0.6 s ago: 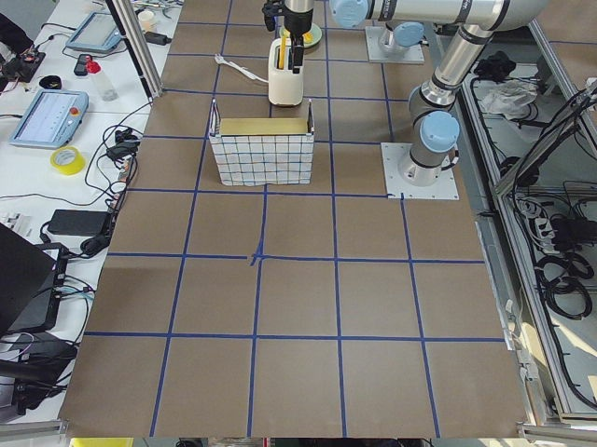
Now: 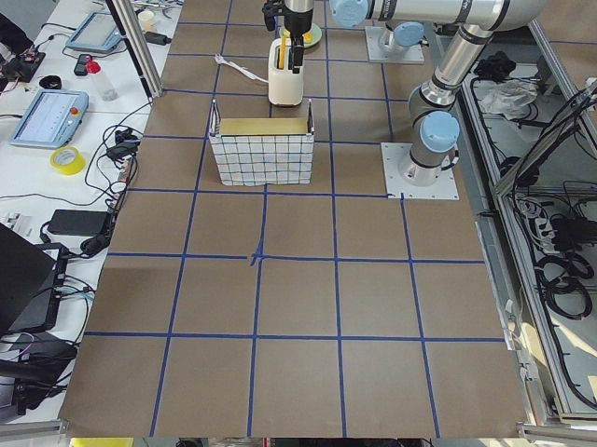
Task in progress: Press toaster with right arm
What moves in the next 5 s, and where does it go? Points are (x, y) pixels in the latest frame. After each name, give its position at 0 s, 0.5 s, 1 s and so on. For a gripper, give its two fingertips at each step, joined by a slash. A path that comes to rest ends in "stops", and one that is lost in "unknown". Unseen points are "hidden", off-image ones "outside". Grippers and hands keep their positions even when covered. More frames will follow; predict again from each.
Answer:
robot's right gripper: outside outside outside outside outside outside outside outside (284, 14)/(284, 14) (284, 27)/(284, 27) (286, 32)/(286, 32)

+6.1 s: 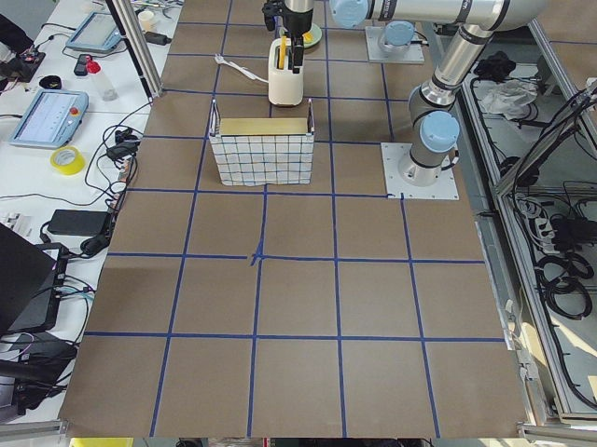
robot's right gripper: (286, 39)/(286, 39) (287, 42)/(287, 42) (287, 44)/(287, 44) (286, 47)/(286, 47) (286, 47)/(286, 47) (282, 42)/(284, 43) (280, 30)/(288, 29) (286, 17)/(294, 11) outside outside outside

